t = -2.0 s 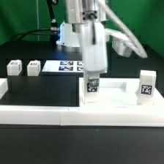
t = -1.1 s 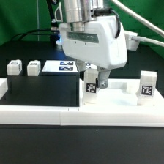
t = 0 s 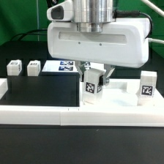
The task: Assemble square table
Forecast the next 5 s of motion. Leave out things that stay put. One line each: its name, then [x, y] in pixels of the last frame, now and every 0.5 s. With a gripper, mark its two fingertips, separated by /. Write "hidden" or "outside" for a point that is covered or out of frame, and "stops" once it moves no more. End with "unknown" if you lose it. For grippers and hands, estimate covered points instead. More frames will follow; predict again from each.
gripper: [88, 82]/[101, 84] [92, 80]/[98, 84] [96, 81]/[94, 87] [85, 80]/[102, 86] [78, 81]/[106, 84] [73, 81]/[100, 82] [80, 81]/[92, 82] [81, 79]/[86, 83] [85, 80]/[84, 84] [87, 78]/[104, 84] [79, 80]/[106, 83]

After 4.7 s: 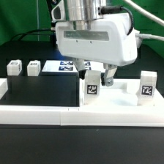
white tagged table leg: [93, 87] [92, 87] [88, 86] [89, 86] [92, 87] stops
white tagged table leg: [147, 88] [147, 88] [144, 88] [145, 87] [147, 88] stops
gripper: [85, 79]/[105, 84] [71, 80]/[102, 81] [77, 81]/[96, 82] [80, 80]/[91, 82] [85, 80]/[90, 84] [90, 79]/[86, 84] [92, 79]/[83, 83] [93, 79]/[81, 84] [95, 78]/[78, 85] [99, 77]/[86, 84] [97, 77]/[99, 85]

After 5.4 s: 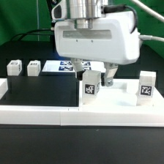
gripper: [83, 79]/[104, 84] [78, 80]/[106, 84] [79, 81]/[102, 84] [81, 80]/[94, 83] [80, 80]/[93, 83] [76, 79]/[98, 84] [75, 79]/[99, 85] [75, 79]/[99, 85] [75, 70]/[103, 73] [71, 60]/[101, 61] [68, 63]/[98, 63]

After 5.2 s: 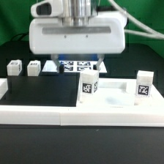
white square tabletop: [116, 98] [116, 98] [116, 98] [116, 98] [112, 97] [108, 97] [107, 97] [107, 97] [104, 91] [92, 87] [83, 86]
white tagged table leg: [89, 86] [89, 86] [89, 86] [89, 86] [85, 86] [80, 86] [79, 86] [79, 86] [82, 83] [89, 81] [99, 80]
white tagged table leg: [144, 88] [144, 88] [144, 88] [144, 88] [140, 87] [135, 87] [134, 87] [134, 87] [133, 82] [125, 74] [115, 70]
gripper: [65, 70]/[93, 70] [58, 82]/[87, 83] [59, 86]/[86, 87] [59, 93]/[86, 93] [61, 93]/[82, 93] [70, 93]/[72, 93] [70, 93]/[72, 93] [70, 93]/[72, 93] [68, 90]/[70, 90] [62, 90]/[64, 90] [64, 95]/[65, 94]

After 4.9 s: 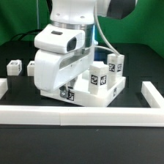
white square tabletop: [83, 86] [84, 87] [84, 88] [72, 89] [59, 88] [77, 88] [77, 90] [82, 93] [95, 93] [104, 93] [104, 96]
white tagged table leg: [99, 80] hidden hidden hidden hidden [111, 72] [105, 73] [106, 74] [115, 74] [123, 74] [123, 75]
white tagged table leg: [115, 70] hidden hidden [79, 66] [63, 62] [69, 60] [62, 62] [62, 67] [71, 69] [79, 69] [79, 71]
gripper: [66, 95]/[67, 94] [60, 95]/[60, 94] [90, 101]/[89, 100] [90, 104]/[88, 103] [84, 102]/[82, 101] [105, 100]/[103, 99] [112, 100]/[110, 99] [117, 98]/[115, 98] [124, 100]/[121, 99] [138, 101]/[135, 100] [138, 101]/[135, 100]

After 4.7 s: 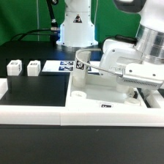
white square tabletop: [106, 94] [103, 97] [106, 96] [110, 95] [109, 96] [108, 97] stops
white tagged table leg: [125, 75] [121, 75] [124, 75] [128, 75] stops
white tagged table leg: [82, 69] [77, 72] [80, 72] [84, 71] [84, 72] [83, 73] stops
gripper: [138, 101]/[135, 100] [135, 101]/[133, 101] [138, 101]/[135, 100] [142, 100]/[139, 100] [140, 101]/[131, 100] [140, 102]/[114, 97] [140, 102]/[113, 97] [142, 80]/[113, 73] [100, 55]/[71, 44] [76, 54]/[53, 41] [58, 49]/[47, 36]

